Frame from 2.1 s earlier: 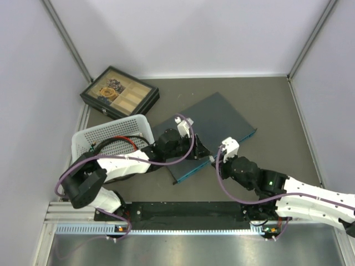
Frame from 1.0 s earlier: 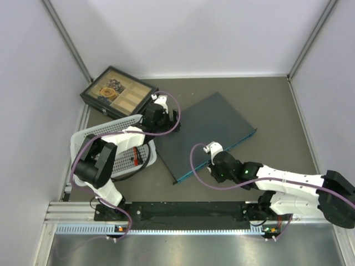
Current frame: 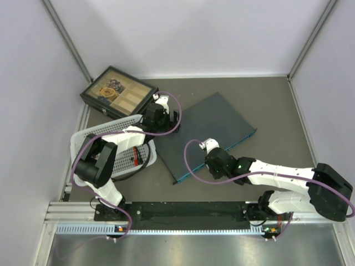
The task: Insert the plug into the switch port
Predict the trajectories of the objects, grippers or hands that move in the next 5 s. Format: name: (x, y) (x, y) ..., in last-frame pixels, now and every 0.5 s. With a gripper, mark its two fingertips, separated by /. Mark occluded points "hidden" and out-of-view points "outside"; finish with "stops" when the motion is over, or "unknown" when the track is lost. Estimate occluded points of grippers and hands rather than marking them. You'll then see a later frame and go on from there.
robot's right gripper: (211, 169)/(212, 169) (212, 168)/(213, 167) (211, 168)/(212, 167) (211, 168)/(212, 167) (211, 168)/(212, 167) (211, 168)/(212, 167) (211, 168)/(211, 167) (209, 167)/(210, 167) (208, 166)/(209, 165) (206, 163)/(207, 163) (203, 164)/(211, 158)

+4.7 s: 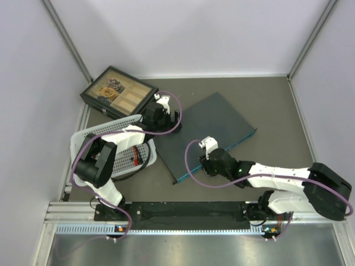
robot's left gripper: (166, 125)/(181, 126) (168, 116)/(184, 118) (173, 117)/(188, 120) (174, 117)/(189, 120) (174, 117)/(189, 119) (163, 100)/(181, 100) (125, 121)/(145, 117) (129, 135)/(141, 131) (133, 143)/(140, 141) (136, 144)/(143, 143) (138, 143)/(142, 142)
robot's right gripper: (203, 166)/(209, 162) (209, 168)/(213, 167) (210, 168)/(210, 168) (207, 165)/(207, 165) (207, 165)/(208, 165) (209, 158)/(223, 152) (212, 157)/(227, 149) stops

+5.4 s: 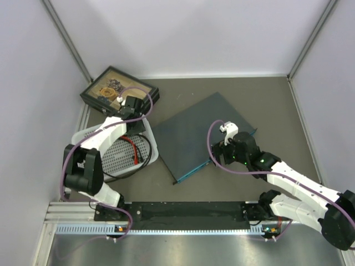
robot's left gripper: (135, 133)/(141, 131) (134, 130)/(140, 128) (136, 134)/(141, 132) (137, 139)/(142, 137) (138, 142)/(142, 141) (139, 141)/(141, 140) (137, 136)/(139, 136) (140, 123)/(142, 123) (177, 129)/(178, 130) (192, 136)/(193, 137) (195, 138)/(197, 140)
robot's right gripper: (211, 156)/(225, 149) (210, 157)/(224, 149) (209, 156)/(223, 149) (208, 156)/(222, 148) (208, 156)/(222, 148) (208, 156)/(222, 148) (208, 155)/(222, 147) (206, 155)/(219, 146) (199, 137)/(212, 130) (201, 131)/(211, 130) (200, 131)/(204, 129)

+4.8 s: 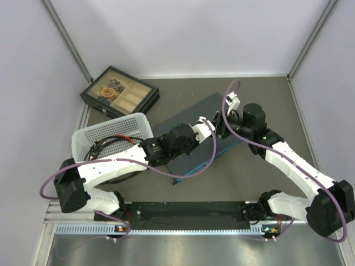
small silver plug module: hidden hidden hidden (205, 140) (201, 145) (197, 150) hidden hidden hidden hidden hidden
robot's left gripper: (195, 138)/(196, 139) (195, 138)/(197, 140) (191, 135)/(197, 143) (182, 125)/(195, 138) (191, 133)/(195, 151) (198, 141)/(200, 155) (199, 151)/(199, 151) (194, 147)/(194, 147) (193, 148)/(193, 148) (195, 151)/(195, 151) (196, 152)/(196, 152)
robot's right gripper: (199, 130)/(206, 128) (201, 130)/(202, 130) (203, 133)/(203, 133) (208, 135)/(208, 135) (204, 144)/(204, 144) (201, 147)/(201, 147) (201, 146)/(201, 146) (203, 142)/(206, 132) (202, 145)/(208, 141) (200, 145)/(204, 141) (201, 151)/(203, 148)

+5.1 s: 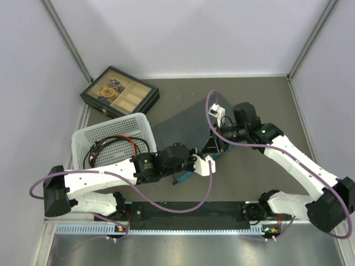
dark network switch with blue front: (203, 136) (203, 136) (203, 136) (203, 136) (203, 136) (203, 136) (203, 136) (203, 131) (204, 126) stops
white perforated basket: (114, 146) (114, 146) (114, 146) (114, 146) (114, 146) (113, 146) (110, 146) (106, 146) (103, 146) stops
small silver plug module: hidden hidden hidden (207, 163) (207, 163) (207, 163) (207, 163) (203, 158) (200, 152) stops
small silver plug module: hidden hidden hidden (208, 169) (217, 166) (219, 162) (217, 161) (217, 162) (217, 162) (213, 157) (210, 151)
robot's left gripper: (196, 152)/(196, 153) (196, 153)/(196, 153) (192, 141)/(196, 157) (172, 122)/(188, 134) (170, 128)/(188, 133) (159, 146)/(177, 142) (154, 155)/(171, 147) (155, 148)/(171, 140) (154, 127)/(169, 120) (161, 118)/(179, 117) (168, 127)/(185, 130)
robot's right gripper: (201, 152)/(203, 150) (200, 154)/(201, 153) (204, 156)/(204, 155) (212, 170)/(213, 168) (220, 168)/(221, 167) (220, 164)/(222, 163) (219, 163)/(221, 162) (219, 163)/(220, 162) (219, 165)/(220, 164) (216, 160)/(217, 159) (211, 155)/(213, 155)

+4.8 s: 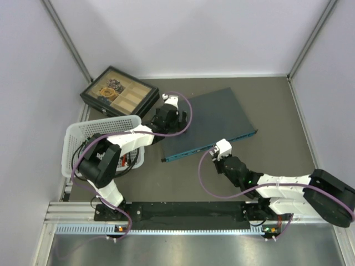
small silver plug module: (212, 154) (207, 149) (208, 149) (208, 151) (208, 151) (207, 149) (206, 146) (206, 146) (207, 145) hidden hidden
robot's right gripper: (214, 156)/(215, 155) (209, 152)/(210, 151) (209, 152)/(210, 151) (208, 155)/(210, 155) (210, 157)/(211, 157) (209, 155)/(211, 155) (209, 154)/(210, 153) (209, 153)/(211, 152) (209, 152)/(211, 151) (209, 151)/(211, 151) (208, 149)/(209, 149)

